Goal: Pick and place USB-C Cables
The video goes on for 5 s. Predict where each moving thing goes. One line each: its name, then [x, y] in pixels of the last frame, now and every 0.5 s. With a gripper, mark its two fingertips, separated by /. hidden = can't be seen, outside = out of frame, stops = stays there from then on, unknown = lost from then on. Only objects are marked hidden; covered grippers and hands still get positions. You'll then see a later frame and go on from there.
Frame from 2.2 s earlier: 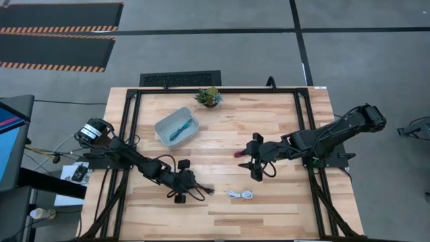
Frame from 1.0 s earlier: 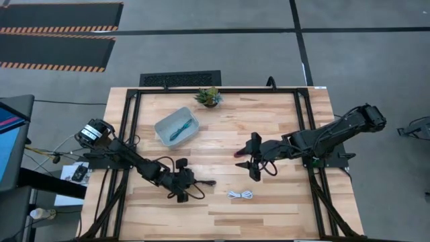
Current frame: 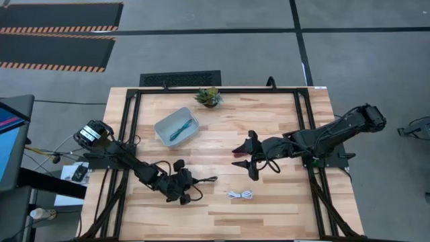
black coiled cable: [206, 180] [205, 183] [198, 163] [191, 143] [184, 131] stops
robot's left gripper: [198, 182]/[198, 182] [198, 185]/[198, 185] [201, 184]/[201, 184] [188, 152]/[188, 152] [183, 137]/[183, 137] [181, 135]/[181, 135] [185, 138]/[185, 138] stops
robot's right gripper: [232, 164]/[232, 153] [231, 164]/[232, 152] [229, 161]/[230, 150] [224, 153]/[224, 141] [211, 141]/[212, 130] [199, 141]/[199, 130] [187, 139]/[188, 127] [187, 140]/[188, 128] [187, 142]/[188, 126] [185, 137]/[186, 121] [180, 135]/[181, 121]

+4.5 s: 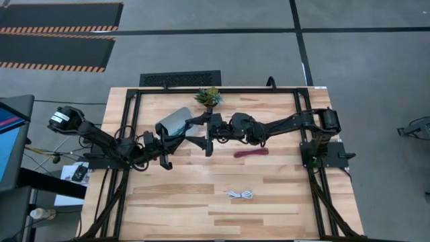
black coiled cable: [185, 130] [185, 130] [185, 130] [185, 127] [190, 114] [195, 115] [195, 111] [180, 117] [172, 124] stops
robot's left gripper: [184, 137]/[184, 137] [185, 137]/[185, 137] [186, 137]/[186, 137] [187, 136]/[188, 138] [188, 136]/[191, 143] [186, 135]/[188, 142] [168, 123]/[170, 128] [163, 118]/[165, 124] [161, 116]/[164, 121] stops
robot's right gripper: [184, 137]/[185, 121] [180, 135]/[181, 122] [181, 133]/[181, 132] [182, 129]/[182, 128] [187, 113]/[187, 113] [192, 118]/[193, 118] [192, 112]/[192, 111] [178, 119]/[178, 118] [171, 127]/[171, 126] [171, 126]/[171, 126] [170, 122]/[171, 121]

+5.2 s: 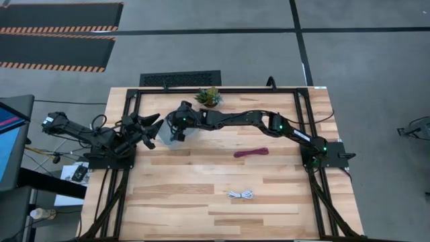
robot's left gripper: [160, 115]/[164, 120] [160, 115]/[164, 120] [160, 115]/[164, 120] [160, 115]/[164, 120] [160, 115]/[164, 119] [159, 114]/[163, 118] [158, 112]/[161, 116] [157, 115]/[158, 120] [163, 122]/[164, 128] [175, 127]/[176, 134] [201, 140]/[202, 148]
robot's right gripper: [171, 121]/[171, 120] [171, 124]/[171, 122] [172, 121]/[172, 120] [172, 120]/[173, 119] [172, 123]/[173, 116] [170, 123]/[172, 115] [169, 118]/[171, 109] [203, 106]/[205, 96] [263, 112]/[267, 101] [281, 127]/[285, 116] [273, 141]/[278, 129]

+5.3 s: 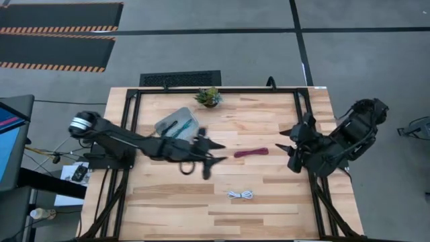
white coiled cable: [240, 195] [240, 195] [240, 195] [240, 195] [240, 195] [240, 195] [241, 196] [241, 196] [241, 195] [243, 195] [235, 180]
robot's left gripper: [225, 147]/[227, 156] [246, 164]/[246, 173] [242, 176]/[242, 185] [246, 180]/[246, 190] [246, 190]/[246, 199] [245, 192]/[244, 199] [243, 199]/[243, 199] [244, 196]/[244, 199] [242, 192]/[240, 202] [237, 195]/[236, 198] [242, 189]/[242, 189]
robot's right gripper: [275, 144]/[280, 133] [278, 151]/[282, 139] [274, 155]/[278, 144] [275, 160]/[279, 148] [275, 163]/[279, 151] [275, 163]/[279, 152] [274, 164]/[278, 152] [274, 165]/[277, 153] [270, 171]/[273, 159] [270, 171]/[273, 159] [269, 166]/[273, 154]

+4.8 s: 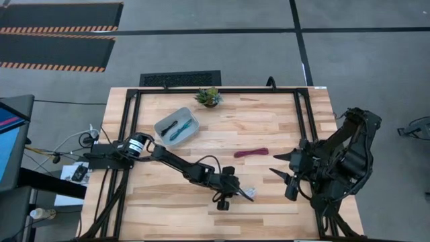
white coiled cable: [243, 193] [222, 162] [190, 142] [182, 139] [183, 135] [185, 127] [184, 122] [184, 119] [183, 116] [181, 112] [182, 119]
robot's left gripper: [239, 194]/[239, 194] [228, 169]/[228, 169] [184, 148]/[184, 148] [179, 148]/[179, 148] [182, 146]/[182, 146] [182, 136]/[182, 136] [184, 130]/[184, 130] [183, 126]/[183, 126] [184, 126]/[184, 127] [186, 133]/[187, 139] [172, 138]/[171, 142]
robot's right gripper: [269, 167]/[273, 155] [271, 166]/[275, 154] [274, 157]/[280, 146] [244, 149]/[250, 142] [212, 132]/[213, 126] [187, 135]/[190, 124] [178, 126]/[180, 115] [179, 121]/[180, 114] [180, 119]/[180, 119] [178, 112]/[178, 112] [182, 112]/[182, 112]

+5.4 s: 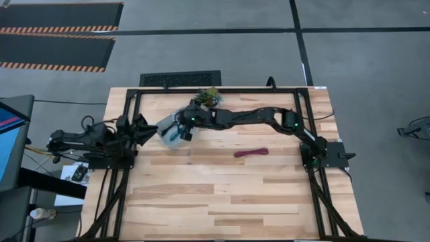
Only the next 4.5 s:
robot's left gripper: [158, 128]/[157, 131] [156, 126]/[156, 129] [156, 126]/[156, 129] [156, 125]/[156, 127] [155, 118]/[155, 122] [164, 124]/[164, 131] [178, 124]/[178, 132] [213, 136]/[214, 146] [246, 165]/[247, 176] [252, 167]/[253, 178]
robot's right gripper: [179, 119]/[179, 119] [178, 128]/[178, 128] [178, 129]/[178, 127] [177, 132]/[177, 124] [183, 110]/[185, 98] [240, 101]/[244, 86] [272, 118]/[275, 104] [275, 130]/[279, 116] [279, 139]/[283, 125] [280, 148]/[283, 134]

